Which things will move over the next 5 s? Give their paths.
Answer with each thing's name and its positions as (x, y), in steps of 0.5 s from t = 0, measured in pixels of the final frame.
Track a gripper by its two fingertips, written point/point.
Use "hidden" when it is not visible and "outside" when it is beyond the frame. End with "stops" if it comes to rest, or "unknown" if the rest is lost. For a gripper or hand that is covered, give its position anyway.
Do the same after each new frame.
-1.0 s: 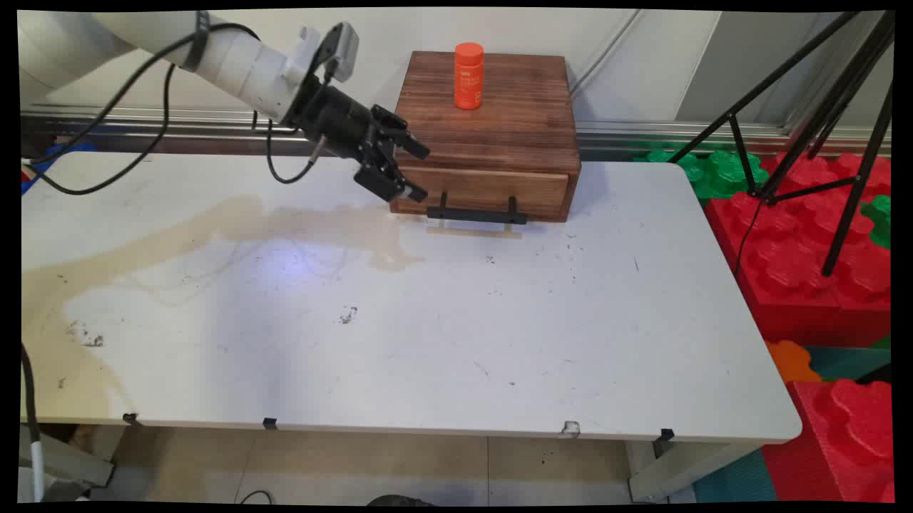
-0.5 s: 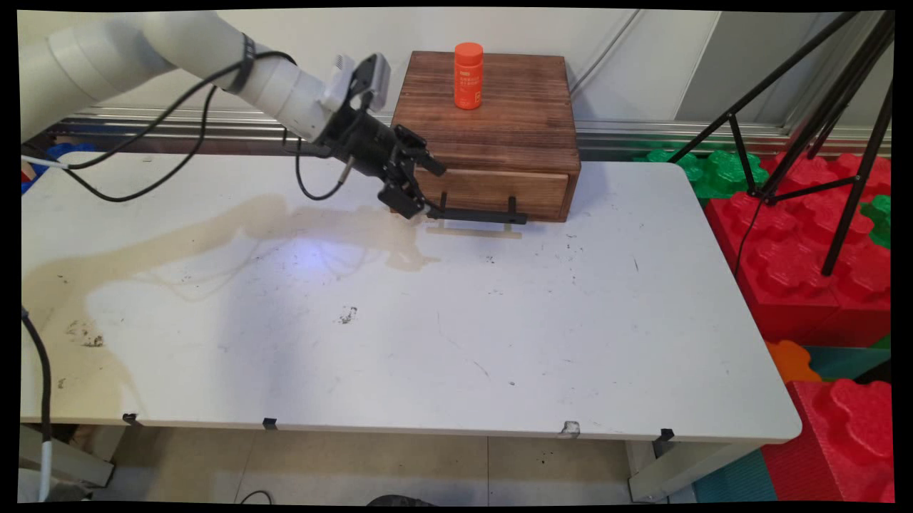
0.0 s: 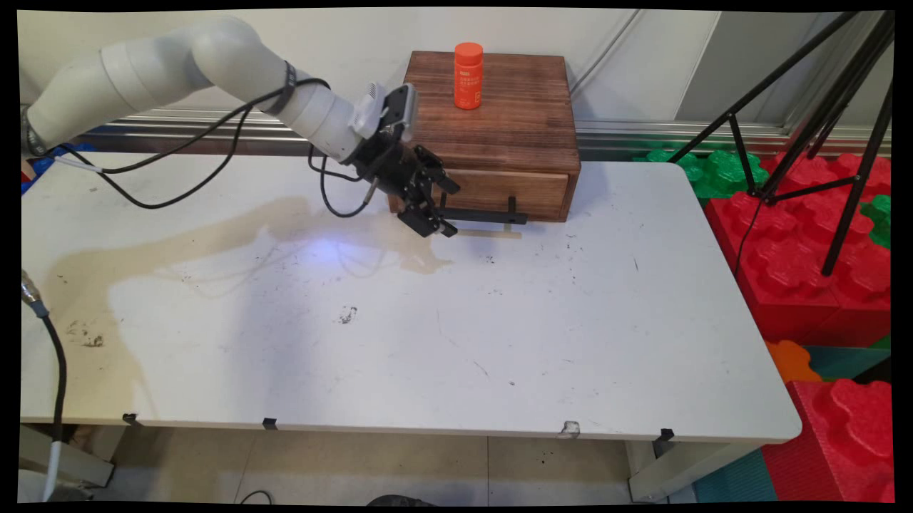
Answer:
wooden drawer with black handle: (481, 151) (481, 151) (481, 151) (481, 152) (481, 158) (481, 165) (481, 172) (481, 181) (481, 189) (480, 200) (479, 212)
black robot gripper: (458, 190)/(455, 232) (464, 197)/(461, 239) (470, 204)/(466, 247) (475, 211)/(471, 254) (476, 220)/(472, 264) (477, 228)/(473, 273) (480, 238)/(473, 285) (480, 250)/(473, 298) (480, 260)/(470, 309) (476, 274)/(465, 326) (473, 291)/(460, 344)

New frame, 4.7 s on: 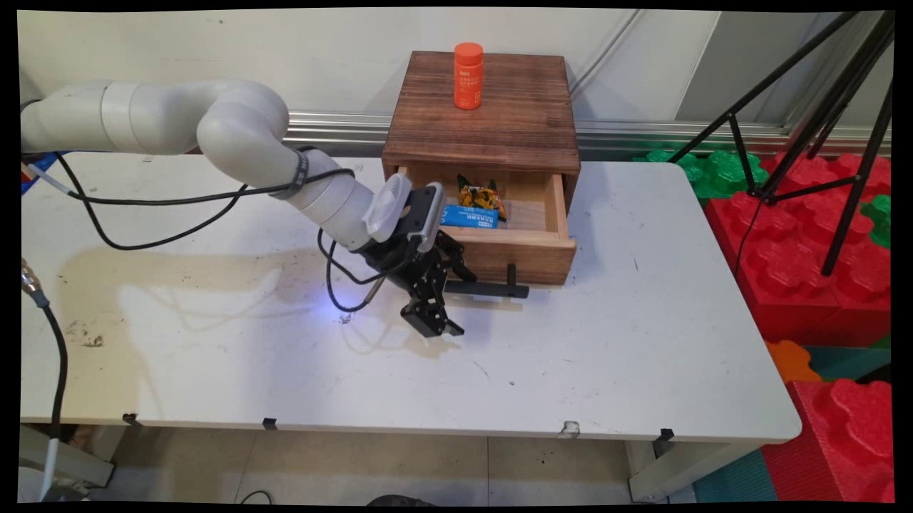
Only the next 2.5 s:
wooden drawer with black handle: (479, 204) (479, 216) (479, 227) (479, 237) (479, 246) (479, 251)
black robot gripper: (475, 279)/(464, 332) (472, 296)/(458, 351) (470, 311)/(454, 368) (469, 324)/(451, 384) (467, 337)/(448, 399) (466, 343)/(447, 408)

